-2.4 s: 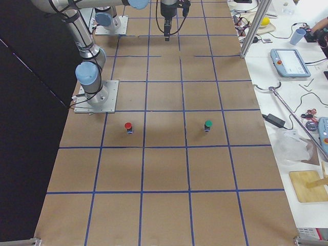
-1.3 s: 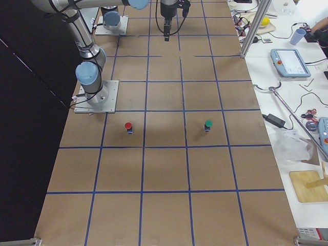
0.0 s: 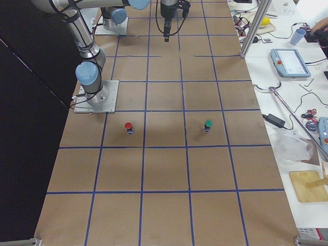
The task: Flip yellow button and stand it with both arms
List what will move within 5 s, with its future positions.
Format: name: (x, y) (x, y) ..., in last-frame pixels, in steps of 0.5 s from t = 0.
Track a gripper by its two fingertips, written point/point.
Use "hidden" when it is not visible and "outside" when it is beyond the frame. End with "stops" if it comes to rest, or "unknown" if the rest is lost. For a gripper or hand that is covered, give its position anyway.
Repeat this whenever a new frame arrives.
robot's left gripper: (175, 3)/(167, 5) (173, 5)/(165, 7) (171, 7)/(166, 8) (171, 6)/(168, 7) (170, 8)/(167, 9) (170, 8)/(169, 6) (172, 5)/(172, 1) (173, 1)/outside (173, 0)/outside stops
robot's right gripper: (169, 31)/(167, 42) (168, 32)/(166, 43) (167, 32)/(165, 42) (160, 34)/(158, 44) (163, 36)/(160, 46) (174, 27)/(165, 37) (183, 11)/(170, 20) (184, 2)/(170, 9) outside/(170, 5) stops

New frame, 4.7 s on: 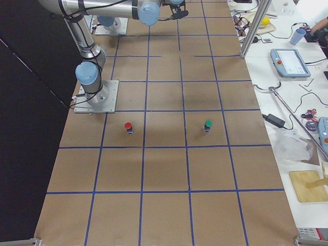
yellow push button: hidden hidden hidden hidden hidden hidden hidden (173, 73) (173, 95) (173, 107) (173, 113)
robot's left gripper: outside outside outside (174, 0)/outside (174, 2)/outside (169, 9)/outside (168, 11)/(170, 8) (170, 7)/(172, 8) (171, 6)/(172, 10) (171, 6)/(171, 11) (173, 4)/(174, 9)
robot's right gripper: outside/(168, 4) outside/(169, 3) outside/(172, 2) outside/(172, 2) (181, 3)/(174, 5) (180, 20)/(175, 25) (175, 46)/(173, 51) (176, 69)/(174, 74) (174, 91)/(174, 97) (173, 103)/(173, 109) (174, 108)/(174, 113)

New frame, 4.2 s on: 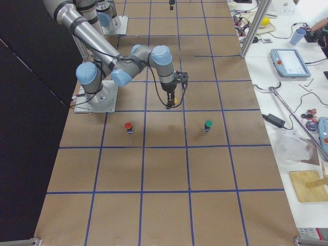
yellow push button: (172, 103) (173, 109) (174, 116) (174, 122) (173, 123) (173, 124) (172, 124) (172, 125) (171, 125) stops
robot's left gripper: (171, 6)/(172, 11) (171, 6)/(172, 11) (173, 3)/(174, 9) (173, 3)/(174, 9) (174, 2)/(175, 8) (174, 2)/(175, 8) outside/(175, 5) outside outside stops
robot's right gripper: (173, 99)/(173, 105) (174, 104)/(174, 109) (175, 112)/(176, 118) (175, 119)/(176, 124) (174, 120)/(174, 125) (173, 120)/(173, 126) (173, 120)/(173, 126) (173, 120)/(173, 126) (172, 120)/(172, 128) (169, 114)/(169, 127) (173, 101)/(173, 116)

